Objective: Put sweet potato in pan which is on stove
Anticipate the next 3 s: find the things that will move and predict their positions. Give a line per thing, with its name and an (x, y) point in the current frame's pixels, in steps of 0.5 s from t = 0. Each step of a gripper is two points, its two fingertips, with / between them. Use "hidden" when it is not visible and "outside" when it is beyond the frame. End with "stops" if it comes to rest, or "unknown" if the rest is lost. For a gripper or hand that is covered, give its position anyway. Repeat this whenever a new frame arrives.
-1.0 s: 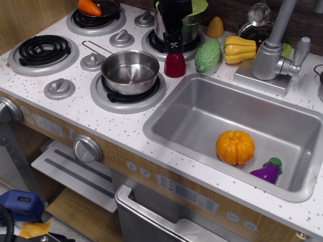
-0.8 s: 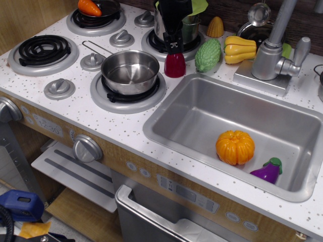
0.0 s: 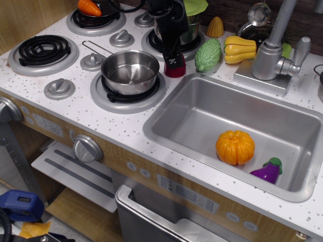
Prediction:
dark red toy sweet potato: (175, 64) (175, 64) (174, 63) (178, 43) (176, 32) (147, 47) (139, 61)
black robot gripper: (174, 69)/(176, 48) (169, 79)/(177, 61) (169, 78)/(176, 65) (174, 57)/(180, 45) (172, 46)/(178, 35) (143, 62)/(150, 50) (133, 77)/(141, 65)

